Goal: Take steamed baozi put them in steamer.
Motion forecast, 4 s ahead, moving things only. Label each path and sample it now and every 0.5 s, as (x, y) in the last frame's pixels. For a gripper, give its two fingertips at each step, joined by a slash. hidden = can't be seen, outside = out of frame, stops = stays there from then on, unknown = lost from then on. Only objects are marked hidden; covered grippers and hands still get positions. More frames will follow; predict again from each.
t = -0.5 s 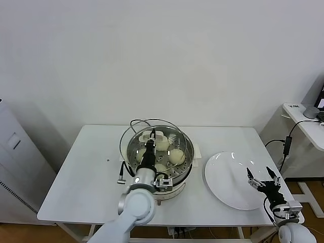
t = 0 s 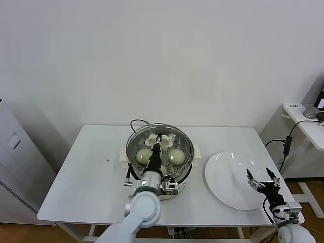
robot's left gripper: (159, 133)/(159, 134) (161, 135)/(161, 136) (160, 136)/(160, 137) (156, 136)/(157, 142) (157, 129)/(171, 146) (110, 121)/(131, 127) (83, 140)/(103, 142) (81, 152)/(100, 152) (82, 155)/(101, 155)

